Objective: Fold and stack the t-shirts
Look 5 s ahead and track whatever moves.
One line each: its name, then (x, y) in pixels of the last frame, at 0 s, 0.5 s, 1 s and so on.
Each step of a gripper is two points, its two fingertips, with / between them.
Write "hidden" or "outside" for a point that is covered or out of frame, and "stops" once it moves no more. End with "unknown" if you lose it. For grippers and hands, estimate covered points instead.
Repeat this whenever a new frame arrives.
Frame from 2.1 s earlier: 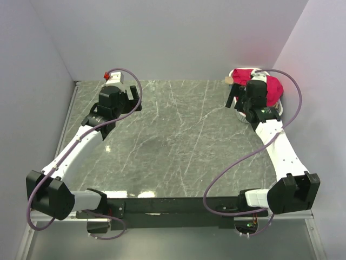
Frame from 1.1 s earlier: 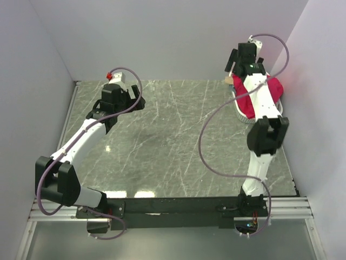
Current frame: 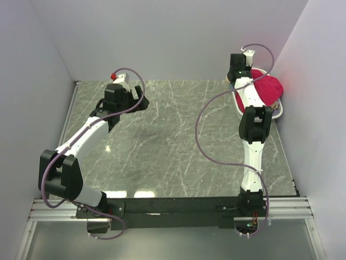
red t-shirt: (258, 92) (252, 84) (247, 77) (250, 81) (251, 90) (251, 92) (250, 92) (248, 88) (230, 80) (192, 94) (180, 120)
tan t-shirt: (254, 92) (251, 89) (247, 88) (246, 90) (246, 91) (246, 91) (245, 91) (246, 91) (244, 92) (239, 95) (238, 95)
robot's left gripper: (132, 105)/(148, 102) (134, 104)/(149, 101) (135, 105)/(151, 102) (135, 106)/(151, 103) (136, 107)/(152, 104) (137, 107)/(152, 104) (137, 107)/(152, 104) (137, 107)/(152, 104) (137, 107)/(152, 104) (129, 106)/(145, 101) (120, 104)/(136, 97)
robot's right gripper: (248, 79)/(248, 79) (250, 69)/(250, 69) (253, 61)/(253, 61) (265, 63)/(266, 64) (255, 74)/(263, 78) (258, 74)/(264, 77) (262, 69)/(262, 69) (257, 62)/(257, 62) (237, 43)/(237, 43) (199, 50)/(199, 50) (177, 80)/(177, 80)

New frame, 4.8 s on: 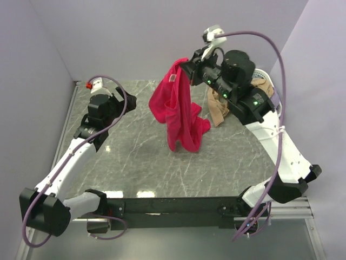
red t-shirt: (178, 108) (181, 132) stops
tan t-shirt: (238, 95) (238, 95) (238, 95) (238, 95) (238, 95) (238, 95) (238, 94) (238, 93) (243, 90) (247, 88) (249, 90)
robot's left gripper: (119, 104)/(135, 97) (128, 108)/(143, 102) (132, 109)/(147, 104) (132, 109)/(147, 104) (134, 110)/(148, 105) (135, 111)/(149, 105) (135, 111)/(149, 105) (135, 111)/(149, 106) (135, 111)/(150, 106) (136, 110)/(150, 106) (138, 112)/(152, 108)
robot's right gripper: (181, 63)/(181, 63) (179, 92)/(193, 89) (211, 72)/(227, 74) (218, 75)/(233, 77) (213, 85)/(227, 87) (203, 93)/(216, 93) (211, 101)/(215, 100) (222, 87)/(222, 87) (256, 61)/(256, 61) (271, 54)/(271, 54) (276, 72)/(276, 72)

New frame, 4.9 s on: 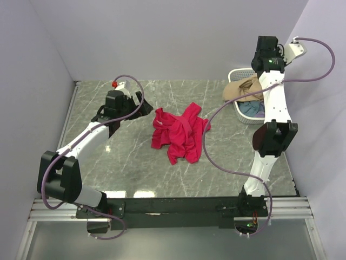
tan t-shirt: (249, 89) (250, 94) (253, 97) stops
robot's left gripper: (138, 112)/(152, 108) (138, 113)/(152, 108) (138, 112)/(152, 107) (137, 117)/(152, 112) (130, 123)/(144, 115) (130, 121)/(144, 114) (130, 121)/(145, 113) (131, 121)/(146, 114) (131, 121)/(146, 114) (132, 122)/(146, 115) (135, 121)/(149, 115)
robot's right gripper: (278, 68)/(278, 68) (263, 83)/(271, 96) (252, 62)/(267, 76) (192, 99)/(208, 100) (166, 111)/(180, 107) (158, 116)/(170, 112) (158, 113)/(167, 110) (158, 114)/(164, 112) (158, 115)/(163, 113) (161, 114)/(161, 114) (169, 81)/(169, 81)

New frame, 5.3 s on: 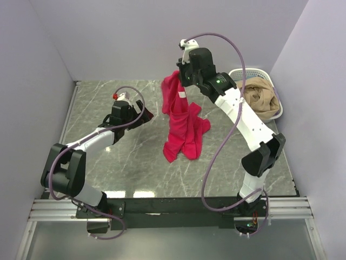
red t-shirt: (183, 120) (192, 128) (209, 134) (222, 142) (220, 144) (212, 140) (198, 129) (178, 136) (168, 150) stops
robot's left gripper: (139, 122)/(153, 115) (147, 125)/(160, 118) (164, 120)/(177, 116) (186, 130)/(200, 129) (184, 124)/(198, 123) (190, 124)/(190, 124) (163, 99)/(163, 99) (123, 111)/(123, 111) (118, 130)/(128, 126) (122, 137)/(135, 133) (128, 137)/(140, 133)
robot's right gripper: (179, 77)/(179, 77) (206, 87)/(206, 87) (245, 106)/(245, 106) (241, 120)/(241, 120) (242, 120)/(242, 120) (242, 119)/(242, 119) (239, 117)/(239, 117) (227, 117)/(227, 117) (214, 123)/(216, 123) (213, 117)/(222, 117) (194, 125)/(202, 124)

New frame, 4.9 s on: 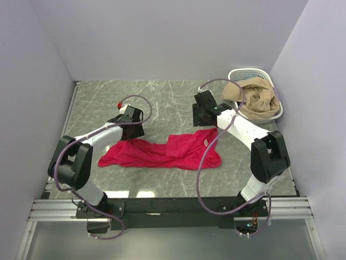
red t-shirt: (167, 152) (167, 152) (167, 152) (167, 152) (167, 151) (166, 145) (165, 138) (164, 132) (158, 142) (168, 150) (168, 137)
robot's left gripper: (127, 137)/(139, 134) (129, 138)/(141, 135) (130, 137)/(142, 134) (129, 137)/(142, 134) (131, 135)/(134, 134) (125, 127)/(125, 127) (105, 118)/(105, 118) (87, 109)/(87, 109) (84, 108)/(84, 108) (113, 115)/(113, 115) (125, 119)/(125, 119)
robot's right gripper: (196, 124)/(204, 123) (191, 128)/(198, 128) (196, 133)/(205, 132) (198, 134)/(203, 134) (200, 129)/(200, 129) (205, 115)/(205, 115) (221, 104)/(221, 104) (232, 106)/(232, 106) (236, 109)/(236, 109) (204, 95)/(204, 95) (197, 102)/(197, 102)

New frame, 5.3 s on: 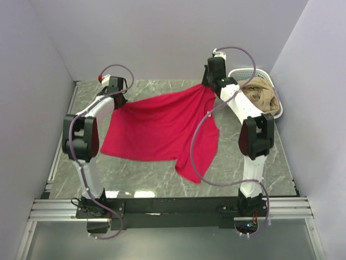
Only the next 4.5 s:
red t-shirt: (168, 130) (169, 124) (169, 123) (169, 123) (169, 123) (169, 123) (169, 123) (169, 123) (169, 122) (170, 126)
robot's left gripper: (119, 105)/(120, 104) (111, 118)/(126, 110) (115, 128)/(130, 119) (112, 147)/(126, 137) (107, 156)/(121, 144) (109, 157)/(122, 145) (110, 154)/(124, 142) (119, 146)/(119, 146) (117, 144)/(117, 144) (111, 141)/(111, 141)
robot's right gripper: (205, 81)/(205, 81) (203, 97)/(214, 98) (203, 121)/(216, 123) (203, 141)/(214, 145) (204, 148)/(215, 152) (203, 154)/(213, 159) (195, 152)/(204, 157) (199, 157)/(199, 157) (203, 144)/(203, 144) (210, 140)/(210, 140)

